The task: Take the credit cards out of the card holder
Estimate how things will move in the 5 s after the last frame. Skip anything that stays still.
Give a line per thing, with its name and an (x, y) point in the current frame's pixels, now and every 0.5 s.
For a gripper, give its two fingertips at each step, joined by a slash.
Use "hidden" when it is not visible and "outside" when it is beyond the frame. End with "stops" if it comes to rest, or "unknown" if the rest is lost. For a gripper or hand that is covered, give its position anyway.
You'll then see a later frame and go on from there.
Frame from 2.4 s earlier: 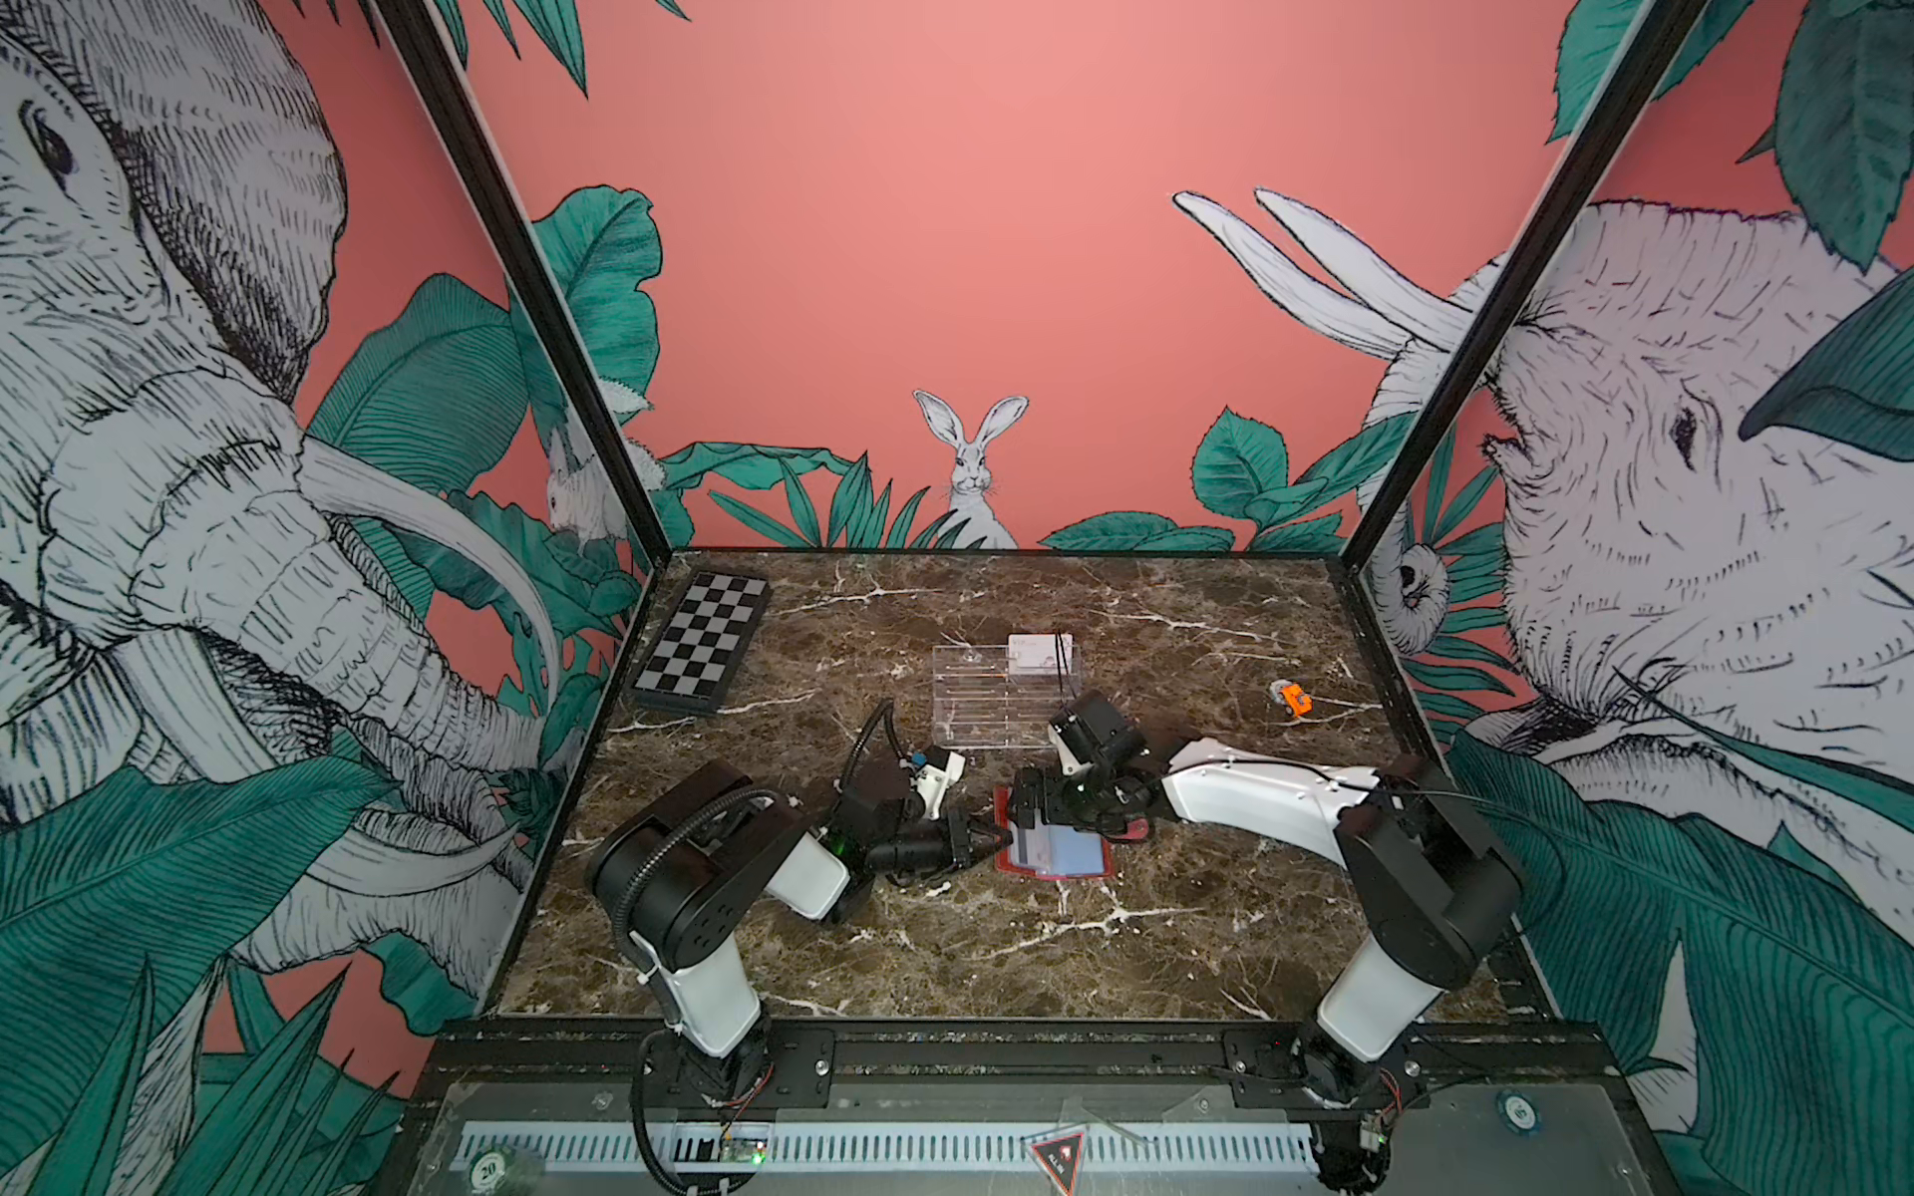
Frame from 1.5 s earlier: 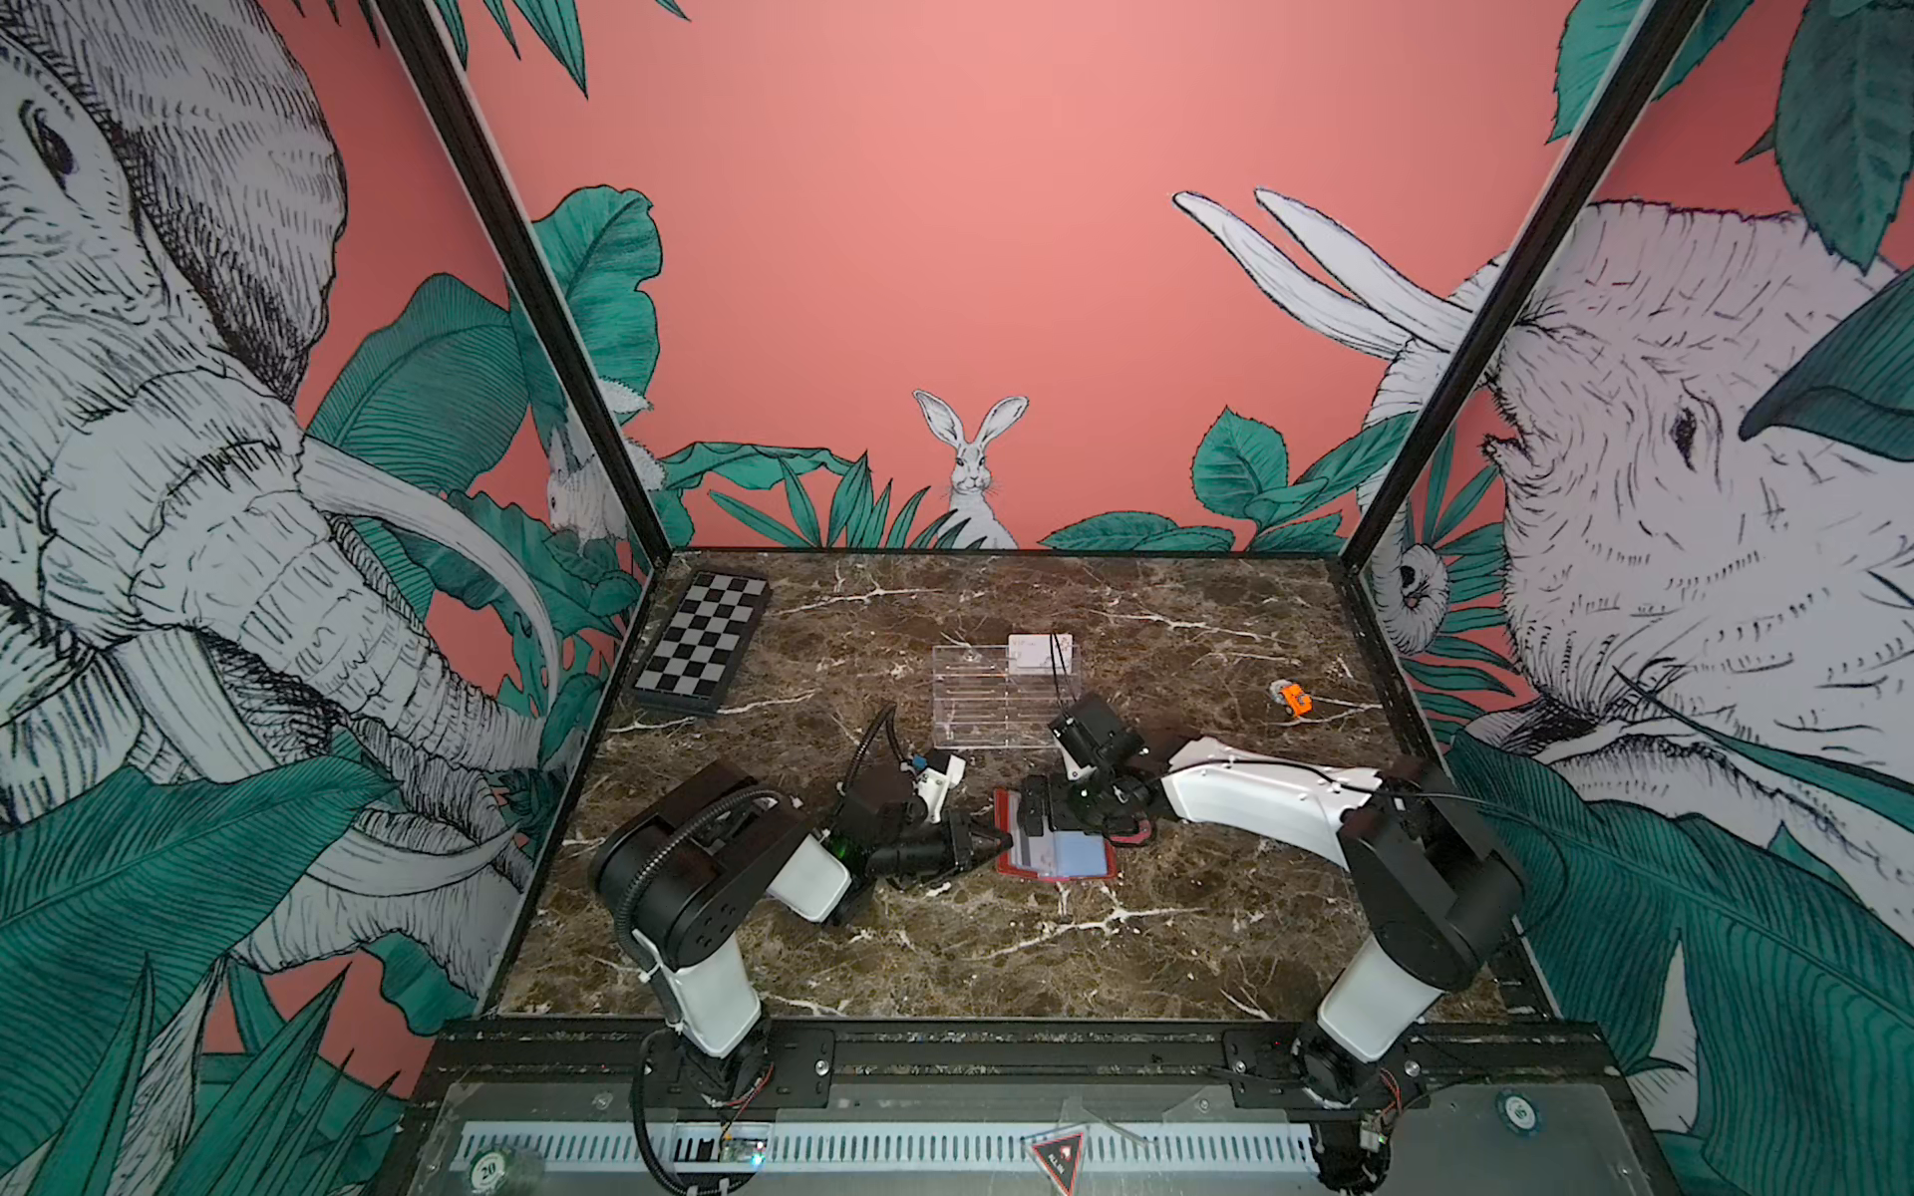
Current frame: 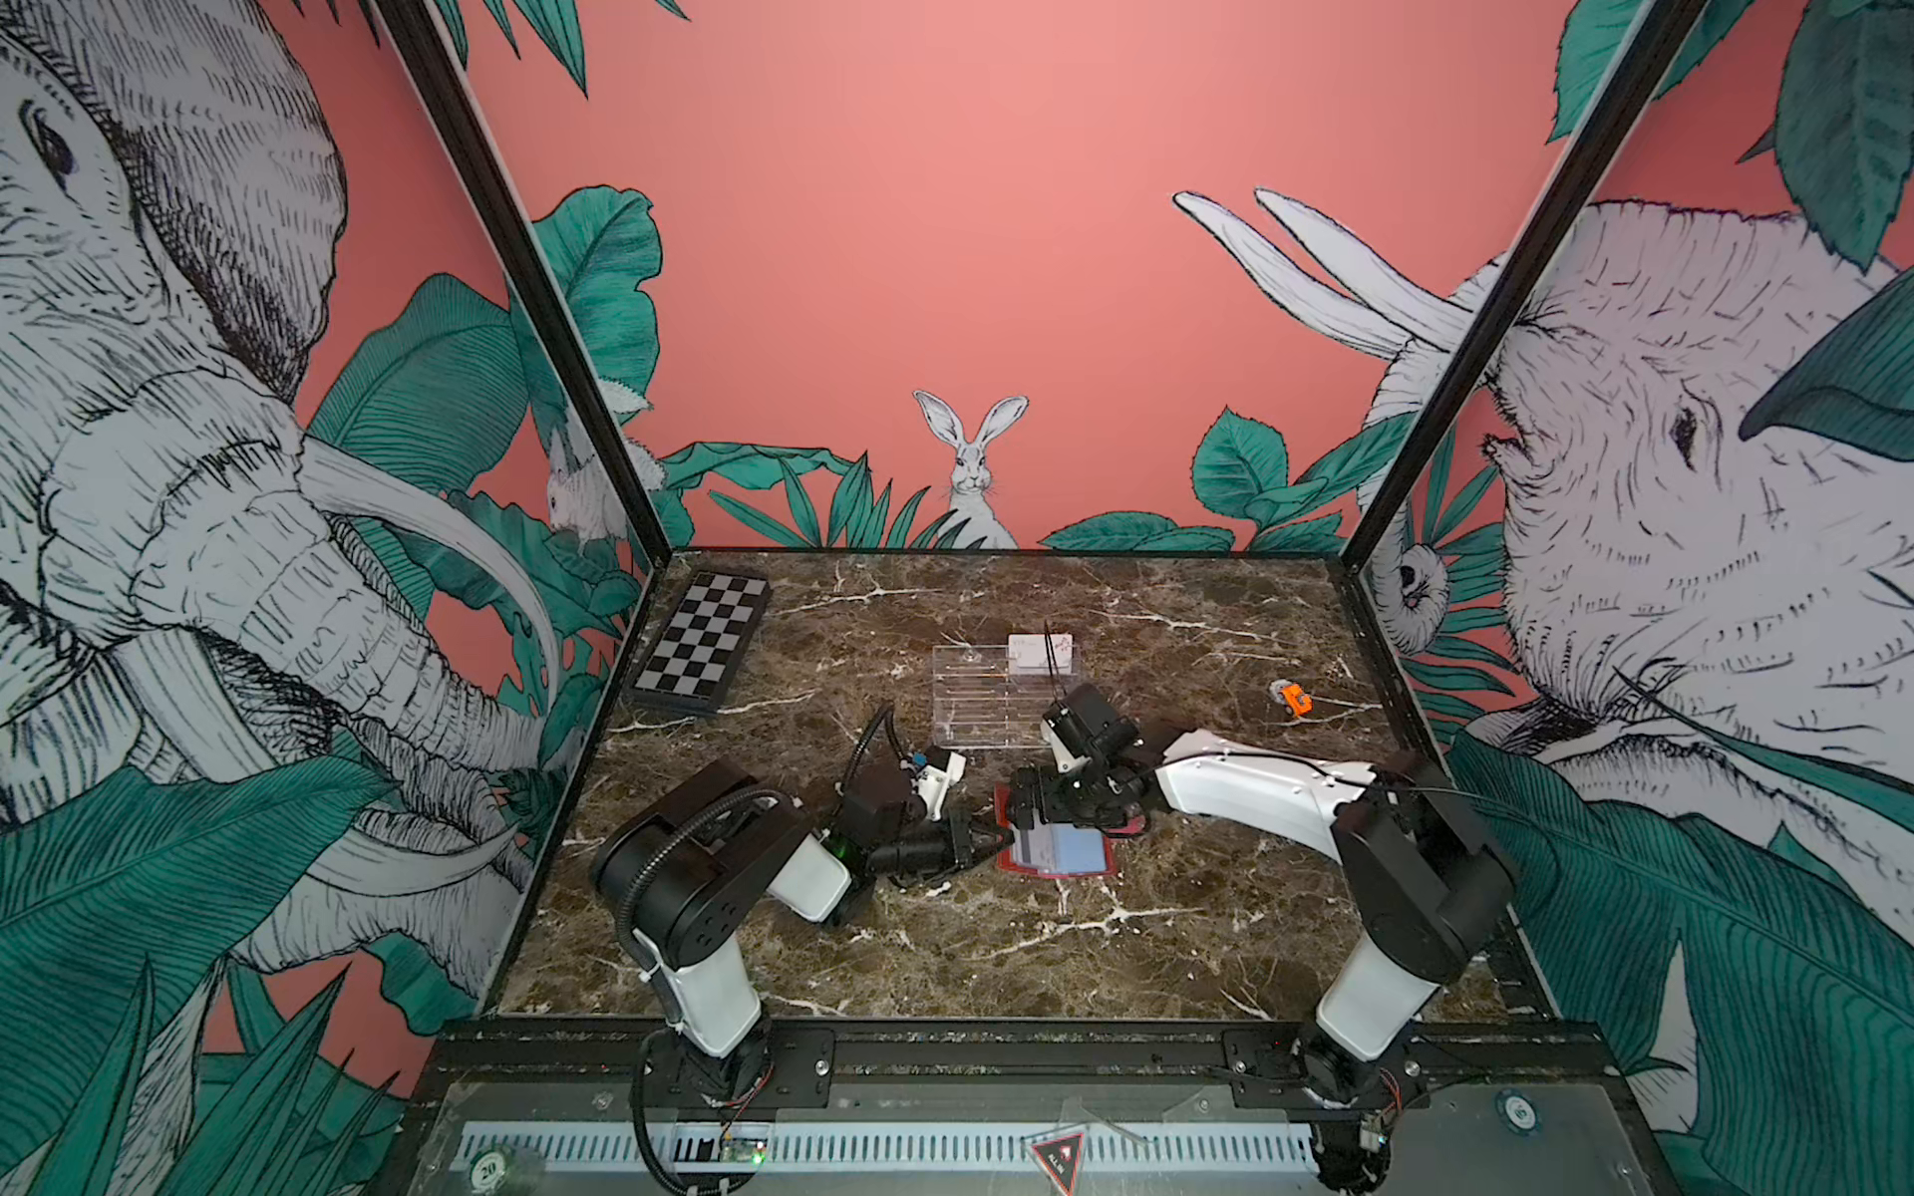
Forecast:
robot's left gripper: (1012, 840)/(1013, 840) (1011, 844)/(1012, 844) (1008, 845)/(1009, 845) (985, 840)/(1007, 834) (953, 786)/(1002, 784) (957, 753)/(1007, 757) (992, 775)/(1031, 772) (1012, 810)/(1039, 798) (1026, 836)/(1050, 824) stops
robot's right gripper: (1007, 814)/(1074, 814) (1017, 817)/(1085, 815) (1047, 808)/(1117, 808) (1115, 795)/(1186, 805) (1157, 767)/(1221, 786) (1163, 743)/(1214, 764) (1133, 758)/(1157, 773) (1057, 814)/(1060, 815) (1075, 813)/(1079, 814) stops

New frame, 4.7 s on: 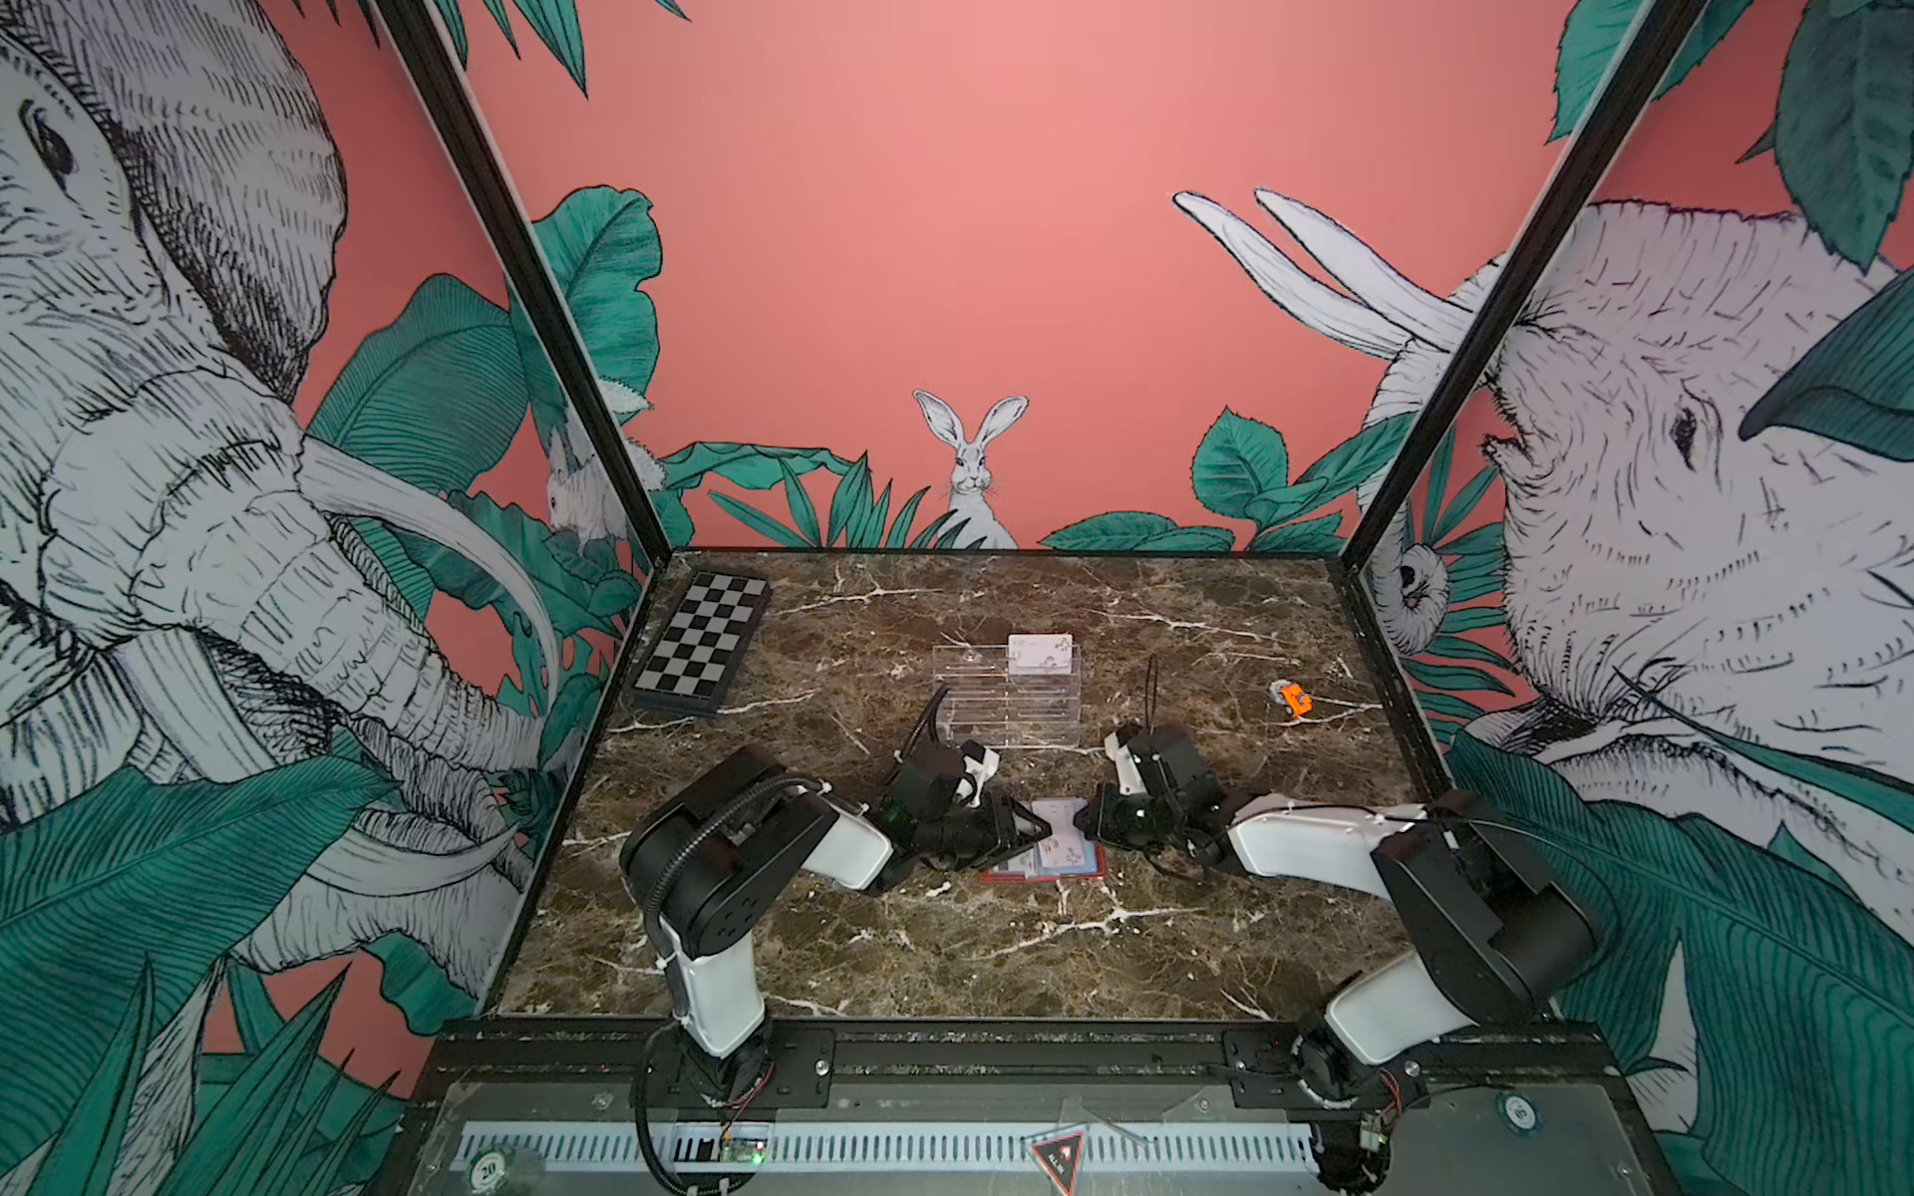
pale pink credit card: (1062, 834) (1059, 834) (1056, 834) (1056, 834) (1051, 834) (1048, 834) (1033, 834) (1014, 810) (1025, 757) (1043, 706) (1066, 691)
robot's left gripper: (1033, 843)/(1050, 832) (1037, 842)/(1045, 837) (1038, 843)/(1041, 841) (1038, 843)/(1039, 842) (1026, 847)/(1036, 841) (1031, 843)/(1041, 837) (1031, 838)/(1031, 838) (1002, 808)/(1003, 807) (1016, 763)/(1016, 763) (1035, 713)/(1035, 713) (1056, 698)/(1057, 697)
robot's right gripper: (1075, 820)/(1078, 821) (1073, 820)/(1076, 821) (1072, 820)/(1075, 821) (1072, 820)/(1075, 821) (1071, 821)/(1074, 822) (1069, 821)/(1072, 822) (1069, 822)/(1072, 823) (1073, 826)/(1076, 827) (1080, 762)/(1120, 775) (1131, 679)/(1157, 708) (1117, 678)/(1132, 701)

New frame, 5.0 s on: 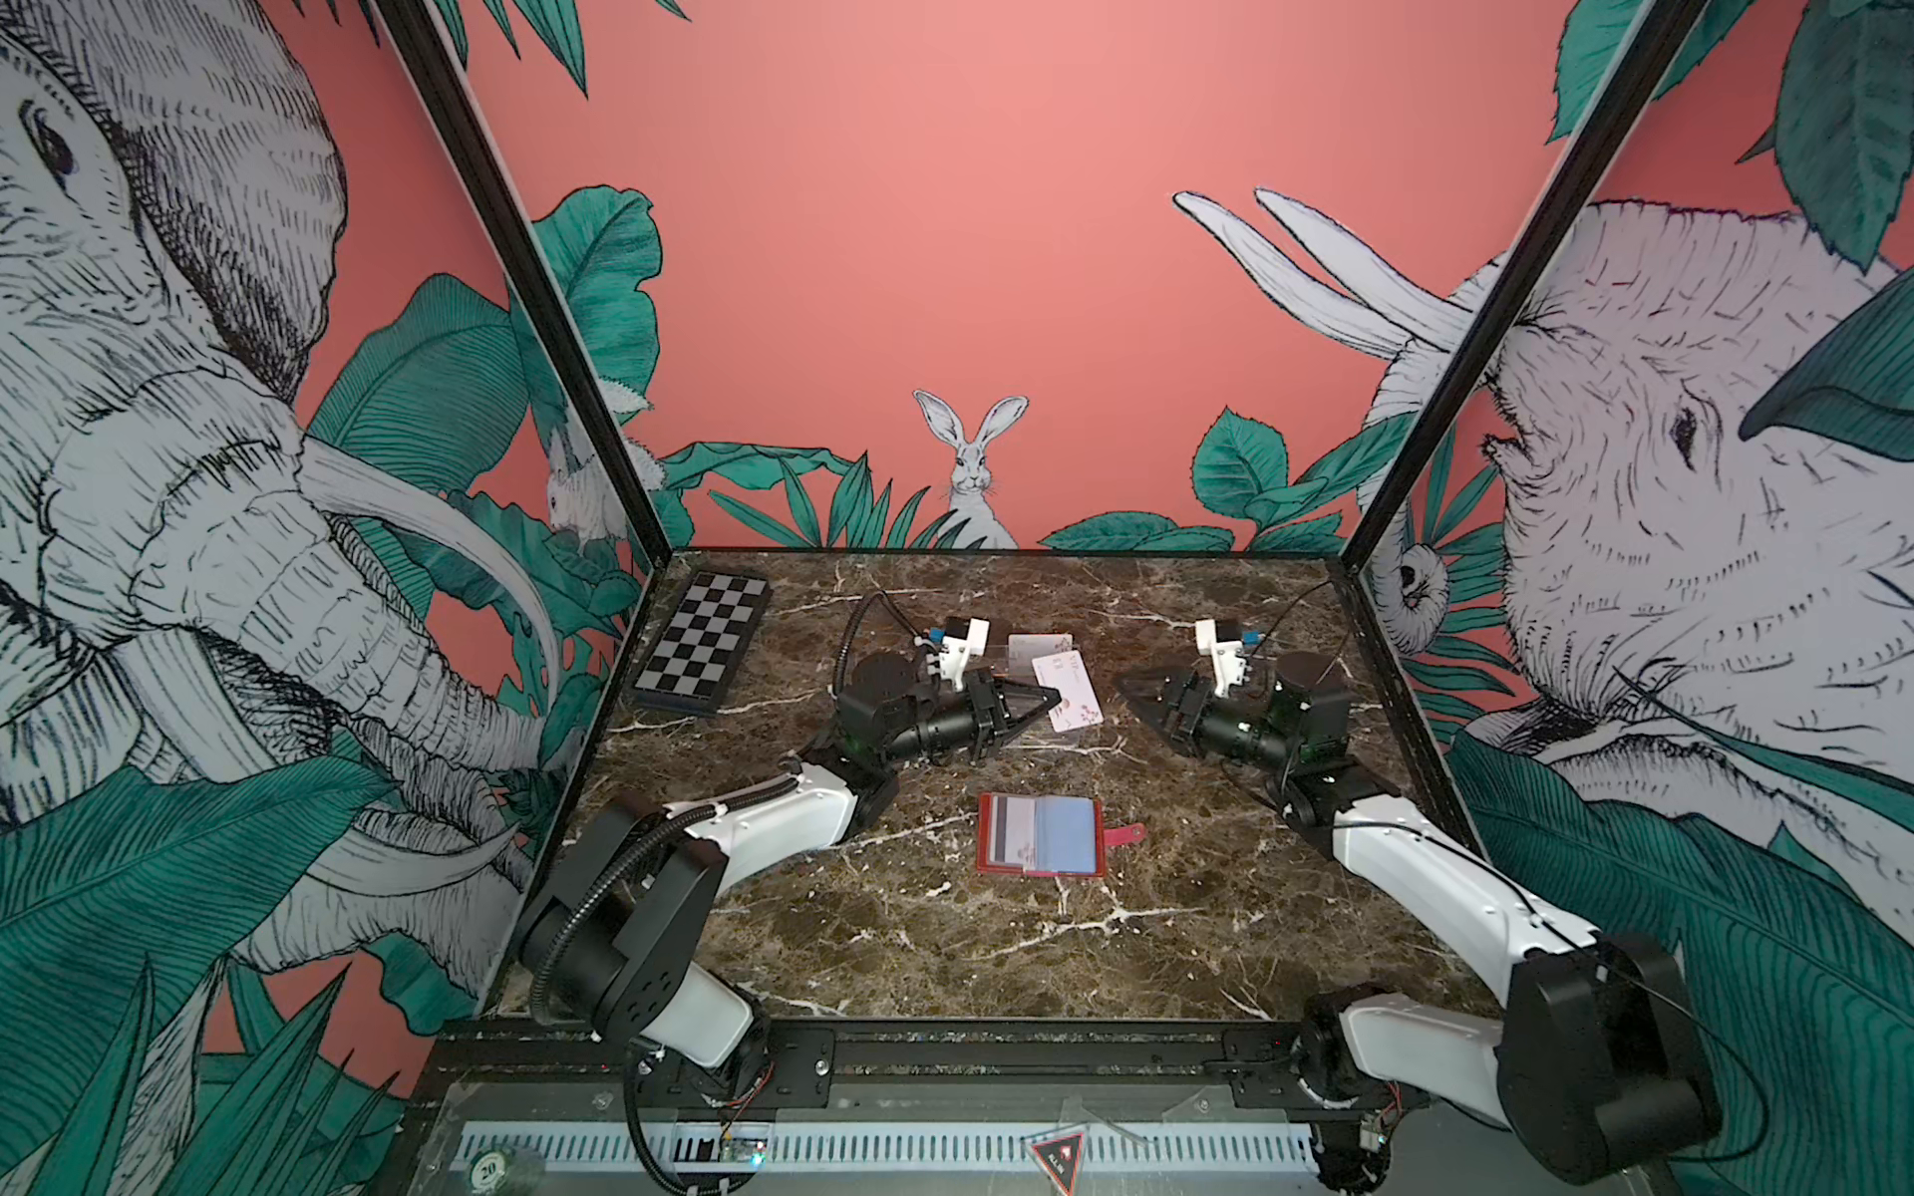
pale pink credit card: (1068, 691) (1074, 697) (1084, 709) (1095, 722) (1105, 730) (1110, 722) (1104, 699) (1087, 670) (1070, 650) (1052, 637) (1043, 640)
robot's left gripper: (1059, 698)/(1059, 698) (1068, 709)/(1068, 708) (1069, 711)/(1070, 710) (1041, 726)/(1060, 696) (984, 702)/(1032, 695) (921, 665)/(986, 689) (906, 680)/(972, 718) (902, 701)/(967, 739) (899, 707)/(964, 743) stops
robot's right gripper: (1113, 680)/(1128, 702) (1080, 695)/(1087, 707) (1083, 692)/(1083, 693) (1103, 705)/(1104, 706) (1113, 724)/(1115, 725) (1122, 719)/(1124, 717) (1104, 701)/(1106, 698) (1087, 664)/(1088, 661) (1067, 653)/(1067, 649) (1049, 636)/(1049, 633) (1038, 638)/(1038, 634)

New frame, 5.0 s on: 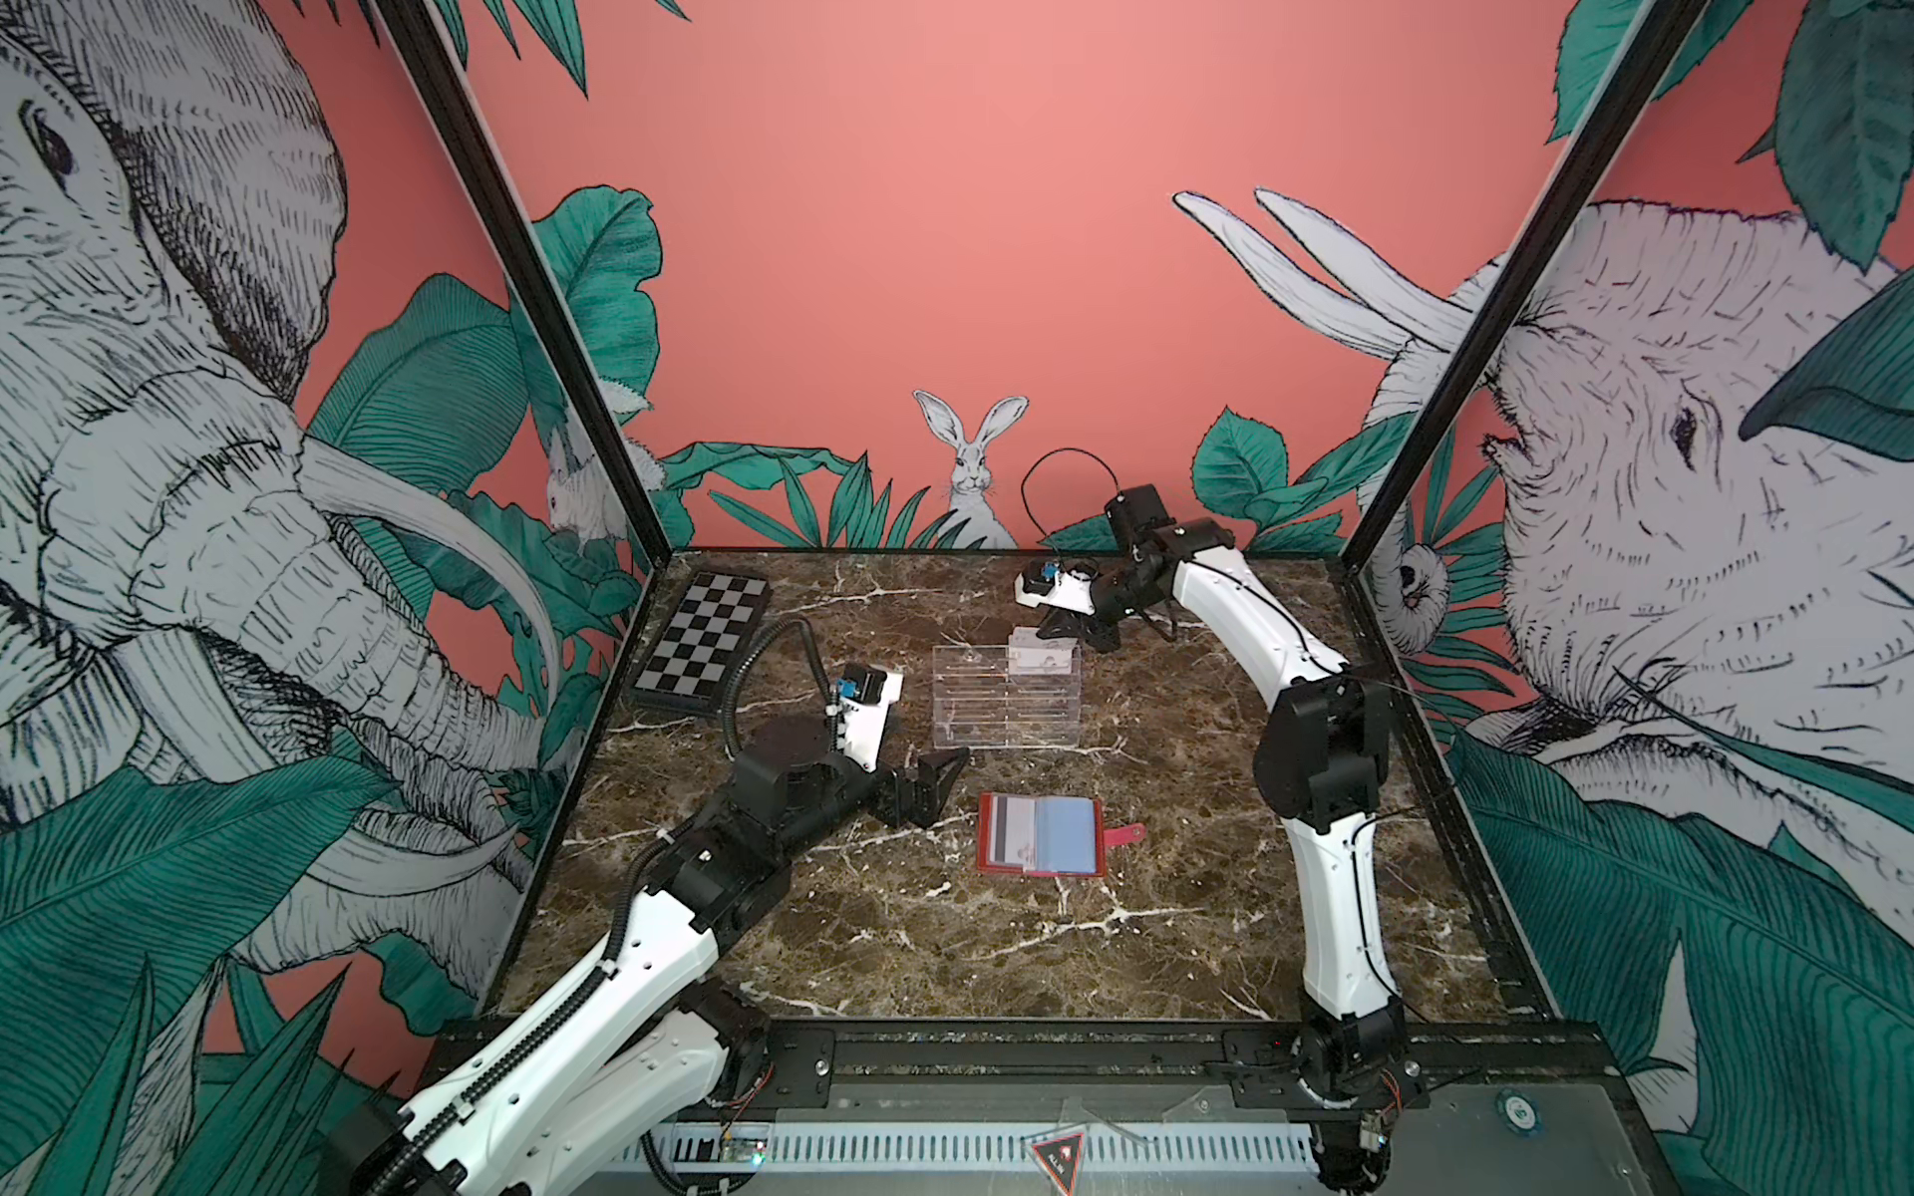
robot's left gripper: (901, 721)/(966, 752) (901, 726)/(965, 756) (901, 730)/(965, 759) (901, 731)/(965, 760) (904, 730)/(967, 760) (904, 731)/(968, 761) (905, 731)/(968, 761) (905, 731)/(968, 761) (911, 742)/(973, 765) (923, 796)/(980, 794) (947, 814)/(993, 796)
robot's right gripper: (1039, 637)/(1039, 634) (1036, 641)/(1035, 638) (1033, 645)/(1032, 642) (1035, 644)/(1035, 641) (1038, 633)/(1038, 630) (1038, 638)/(1038, 634) (1036, 646)/(1036, 642) (1033, 652)/(1032, 644) (1032, 622)/(1035, 591) (1124, 567)/(1183, 515) (1207, 613)/(1269, 603)

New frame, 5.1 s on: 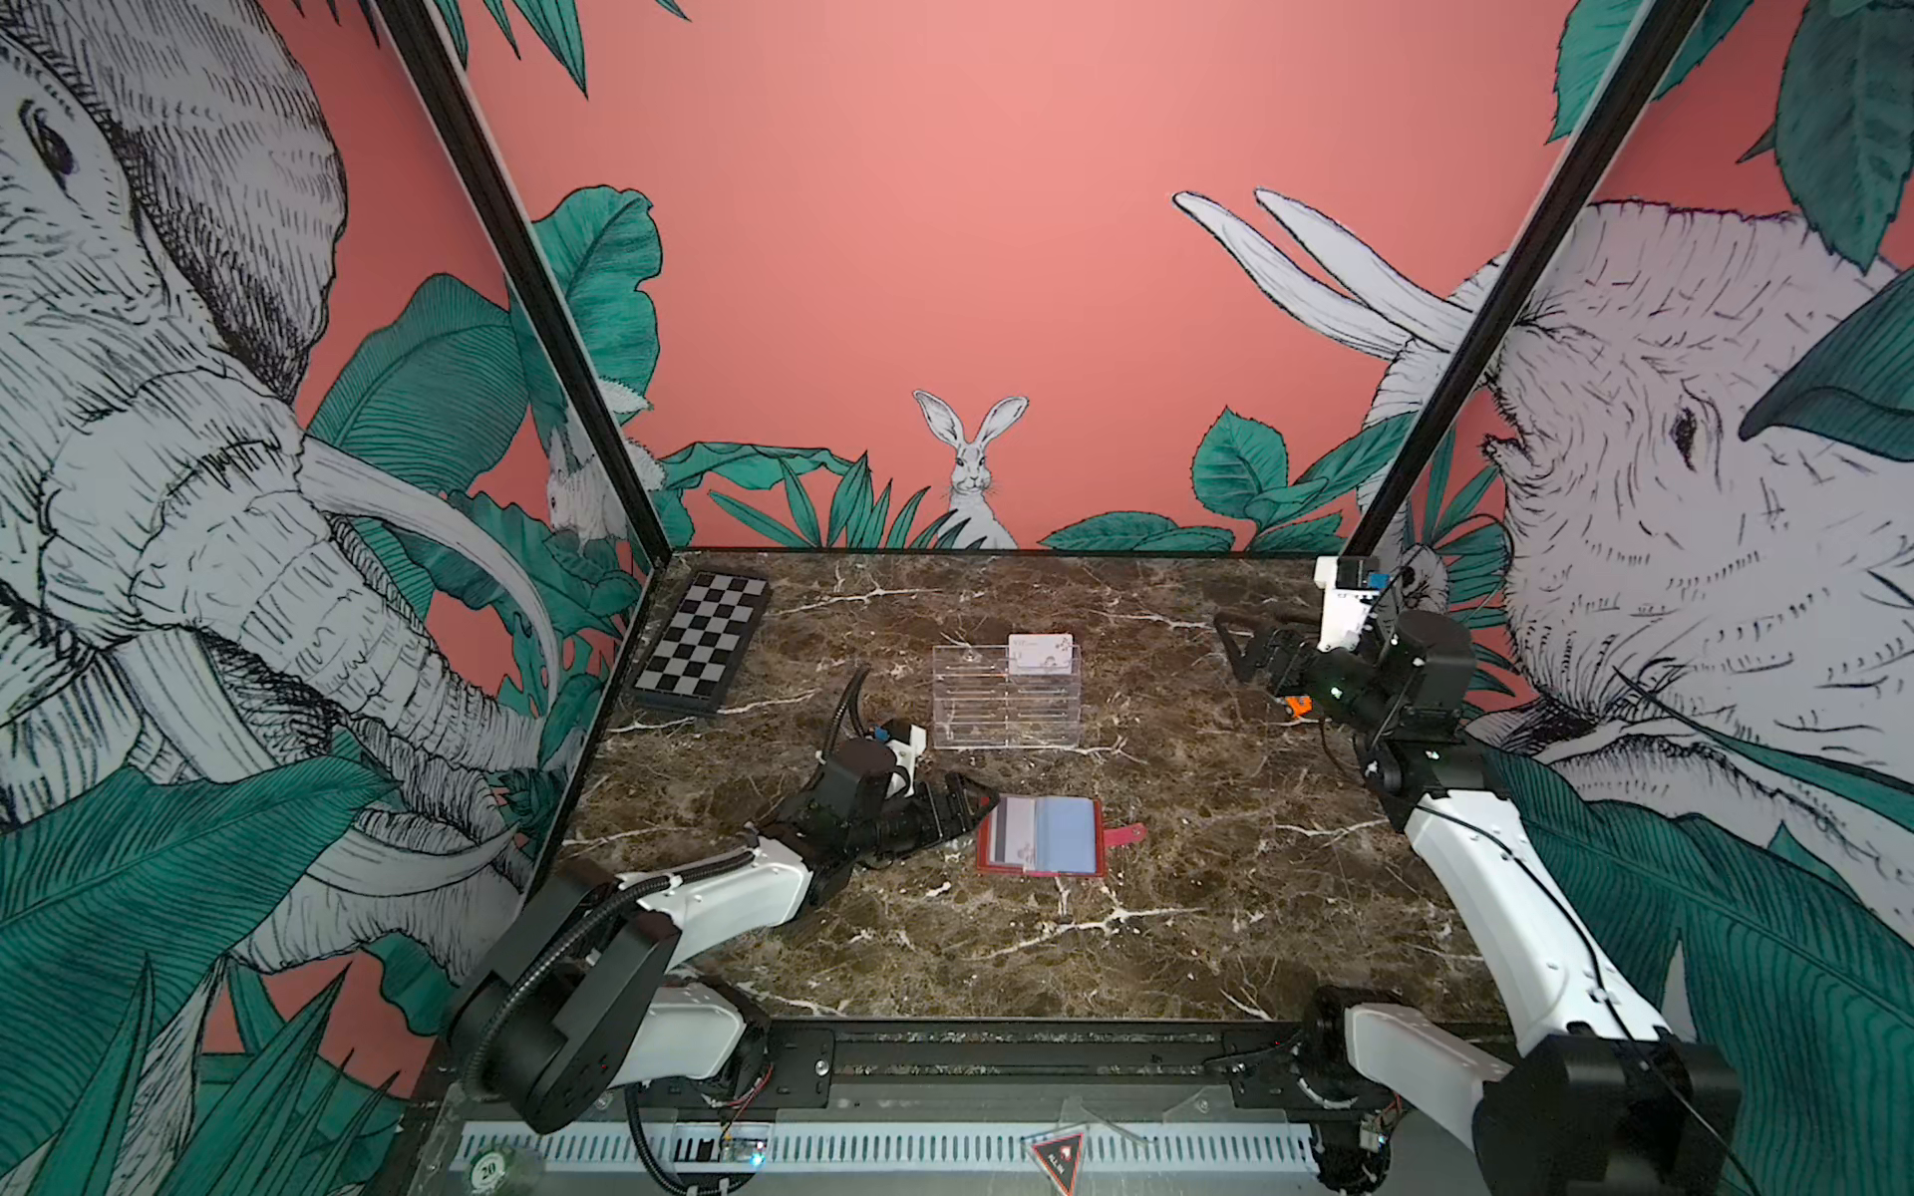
robot's left gripper: (952, 817)/(996, 797) (971, 837)/(1006, 809) (986, 835)/(1008, 812) (1000, 820)/(1003, 816) (1009, 811)/(1009, 811) (1051, 785)/(1051, 785) (1044, 806)/(1045, 806) (1008, 831)/(1022, 827) (1000, 776)/(1029, 772) (1028, 827)/(1045, 816) (1032, 844)/(1044, 835)
robot's right gripper: (1215, 618)/(1271, 617) (1164, 703)/(1189, 719) (1091, 778)/(1107, 784) (1090, 801)/(1104, 807) (1095, 812)/(1110, 818) (1097, 817)/(1110, 822) (1097, 817)/(1111, 823) (1099, 821)/(1112, 826) (1114, 798)/(1127, 802) (1092, 821)/(1100, 824) (1083, 829)/(1091, 831)

